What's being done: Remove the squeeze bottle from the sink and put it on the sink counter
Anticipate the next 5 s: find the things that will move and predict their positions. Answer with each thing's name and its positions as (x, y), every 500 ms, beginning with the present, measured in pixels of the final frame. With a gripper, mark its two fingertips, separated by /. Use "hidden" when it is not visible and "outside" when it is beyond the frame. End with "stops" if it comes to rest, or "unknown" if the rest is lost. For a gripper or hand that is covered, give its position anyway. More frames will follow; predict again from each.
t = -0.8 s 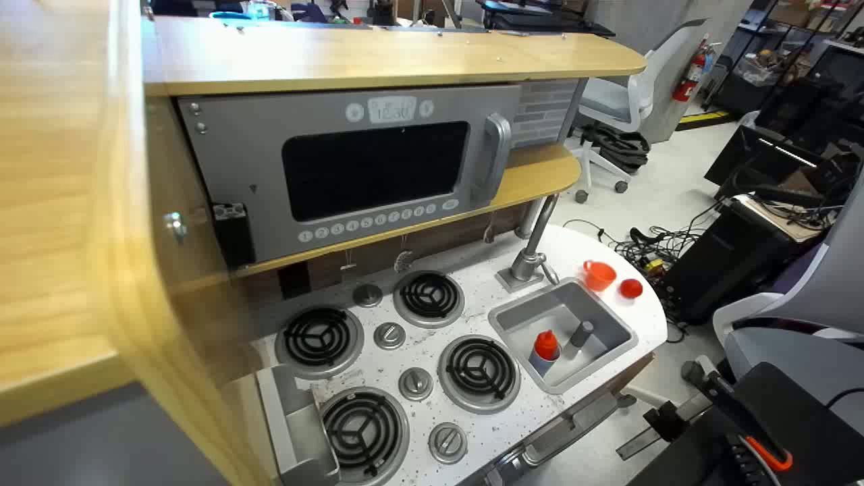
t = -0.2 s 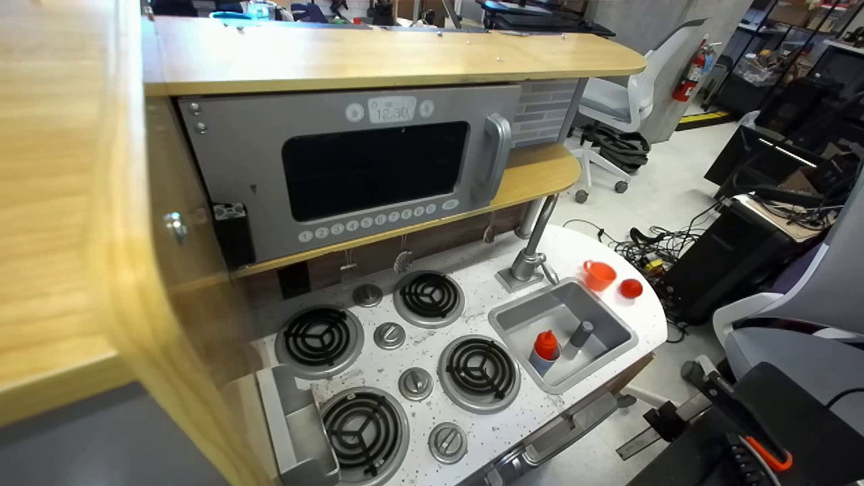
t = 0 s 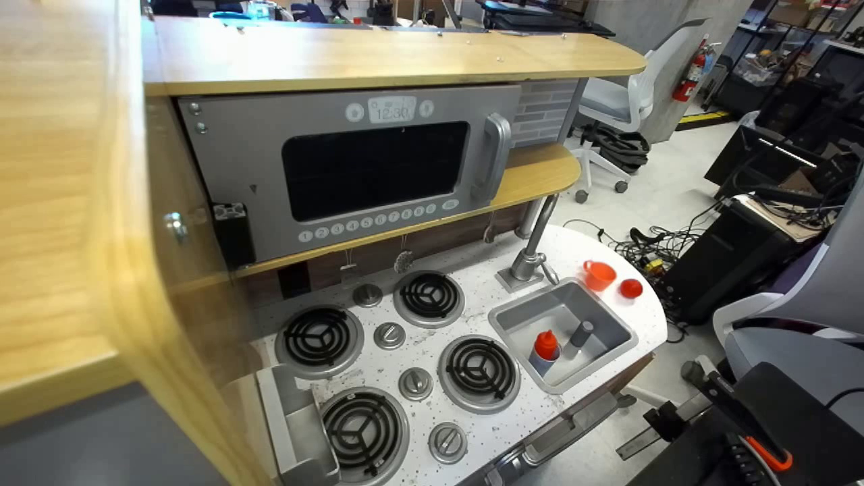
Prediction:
gripper: outside outside outside/(839, 326) (737, 298)/(697, 329) (679, 298)/(641, 325) (643, 308)/(608, 333) (614, 316)/(582, 341) (592, 319)/(562, 345) (578, 322)/(549, 349) (569, 317)/(541, 344) (561, 328)/(545, 344)

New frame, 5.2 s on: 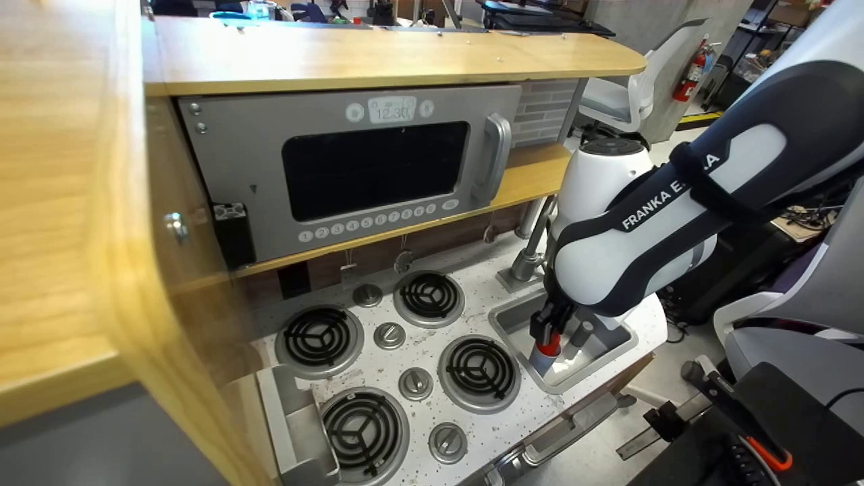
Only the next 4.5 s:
red squeeze bottle: (545, 352) (545, 352) (556, 343) (584, 310) (636, 283) (671, 285) (687, 286) (662, 296) (645, 303) (650, 303)
gripper: (558, 330)/(547, 341) (558, 330)/(548, 340) (569, 324)/(559, 334) (598, 290)/(587, 300) (655, 265)/(642, 274) (692, 269)/(677, 275) (709, 270)/(694, 275) (678, 282)/(664, 286) (658, 284)/(644, 289) (656, 274)/(624, 286)

